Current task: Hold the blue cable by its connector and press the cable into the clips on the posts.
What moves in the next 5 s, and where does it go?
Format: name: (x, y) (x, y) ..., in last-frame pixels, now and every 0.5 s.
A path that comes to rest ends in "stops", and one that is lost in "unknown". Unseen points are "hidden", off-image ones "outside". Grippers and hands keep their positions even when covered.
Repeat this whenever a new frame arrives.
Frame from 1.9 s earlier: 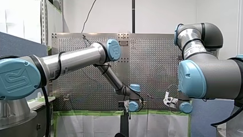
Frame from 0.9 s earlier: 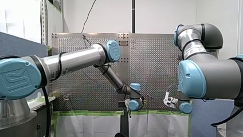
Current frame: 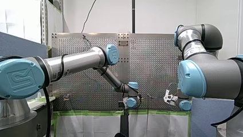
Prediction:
robot's left gripper: (140, 97) (139, 97) (141, 99) (146, 100) (148, 102) (150, 101) (151, 100) (151, 104) (152, 102) (152, 100) (152, 100)

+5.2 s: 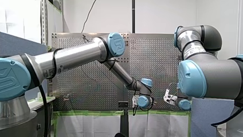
blue cable: (110, 78) (109, 79) (109, 79) (109, 79) (109, 79) (109, 78) (109, 78) (111, 76) (112, 75) stops
robot's left gripper: (152, 100) (152, 95) (151, 86) (149, 81) (145, 79) (142, 73) (138, 69) (133, 64) (129, 60) (125, 75) (120, 81)
robot's right gripper: (171, 98) (171, 99) (170, 99) (170, 99) (170, 99) (170, 99) (169, 91) (168, 82) (165, 72) (163, 72) (163, 72)

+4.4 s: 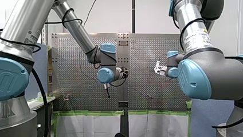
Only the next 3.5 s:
robot's left gripper: (126, 72) (121, 79) (117, 84) stops

